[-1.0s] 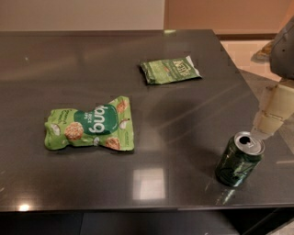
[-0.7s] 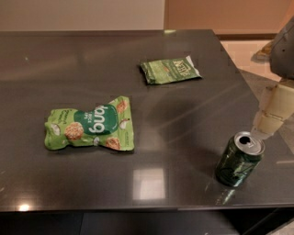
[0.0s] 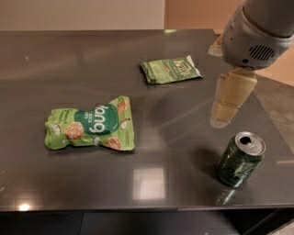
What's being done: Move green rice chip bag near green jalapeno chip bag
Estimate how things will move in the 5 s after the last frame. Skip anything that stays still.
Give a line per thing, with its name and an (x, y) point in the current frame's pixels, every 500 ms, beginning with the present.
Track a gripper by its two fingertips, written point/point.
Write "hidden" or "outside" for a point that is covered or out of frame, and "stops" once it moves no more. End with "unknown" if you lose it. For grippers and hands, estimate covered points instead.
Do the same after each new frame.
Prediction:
green Dang rice chip bag: (90, 126) (90, 126) (90, 126) (90, 126) (90, 126) (90, 126) (90, 126) (93, 122) (106, 115) (124, 96) (147, 72)
robot gripper: (218, 125)/(211, 52) (178, 129)/(172, 59) (147, 137)/(140, 70) (128, 141)/(122, 82) (117, 144)/(112, 90) (110, 146)/(107, 95) (106, 144)/(105, 106) (108, 134)/(108, 116) (115, 120)/(115, 107) (131, 98)/(131, 87) (154, 73)/(153, 64)

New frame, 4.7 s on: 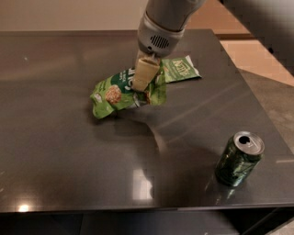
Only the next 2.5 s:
green Dang rice chip bag: (130, 90) (156, 63) (174, 55) (186, 56) (198, 56) (213, 81)
robot gripper: (137, 90)/(136, 80) (162, 65)/(161, 56) (178, 56)/(177, 49) (189, 56)/(188, 49) (201, 56)/(199, 50) (199, 63)/(201, 52)

